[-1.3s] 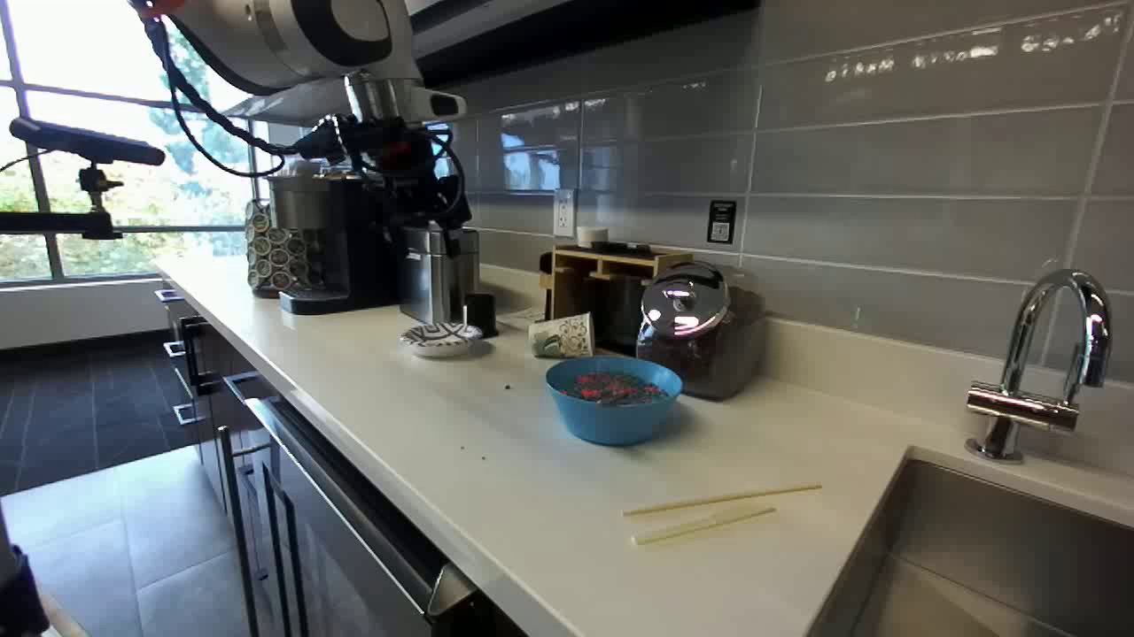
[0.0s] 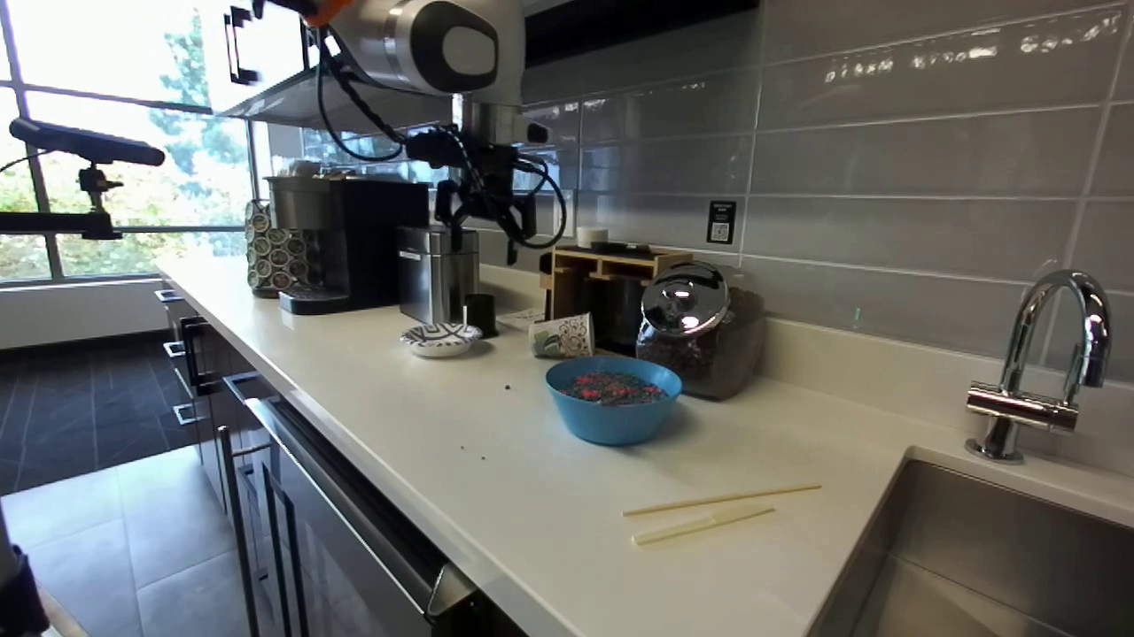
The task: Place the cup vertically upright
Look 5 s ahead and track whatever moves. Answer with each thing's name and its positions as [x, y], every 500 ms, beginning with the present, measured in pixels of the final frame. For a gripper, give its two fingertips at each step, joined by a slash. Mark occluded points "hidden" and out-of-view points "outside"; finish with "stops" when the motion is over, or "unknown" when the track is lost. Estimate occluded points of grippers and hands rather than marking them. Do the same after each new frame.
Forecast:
patterned paper cup: [562, 336] [562, 336] [562, 336] [562, 336] [562, 336] [560, 336] [553, 336] [538, 320] [524, 304] [511, 290] [503, 279]
gripper: [512, 262]/[460, 252] [553, 280]/[507, 268] [563, 278]/[517, 267] [577, 298]/[531, 289] [592, 308]/[547, 300] [588, 316]/[552, 309] [580, 319]/[558, 314] [556, 314]/[555, 313] [532, 297]/[532, 297] [498, 256]/[497, 256] [469, 199]/[469, 200]

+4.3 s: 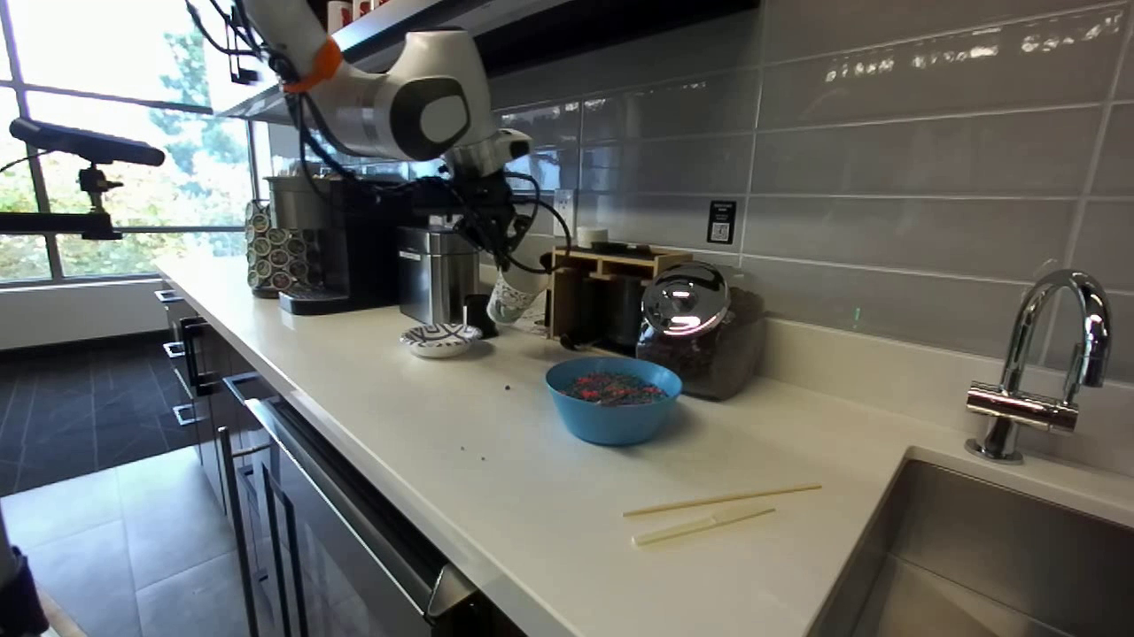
patterned paper cup: [514, 294] [505, 283] [497, 272] [489, 263] [488, 284] [493, 301] [496, 319] stops
gripper: [507, 267]/[506, 267] [478, 213]/[478, 213] [472, 195]/[472, 195] [471, 240]/[470, 240] [468, 258]/[468, 258] [475, 278]/[475, 278] [478, 293]/[477, 294] [484, 292]/[476, 298] [493, 256]/[461, 277] [461, 261]/[412, 274] [440, 251]/[391, 261]

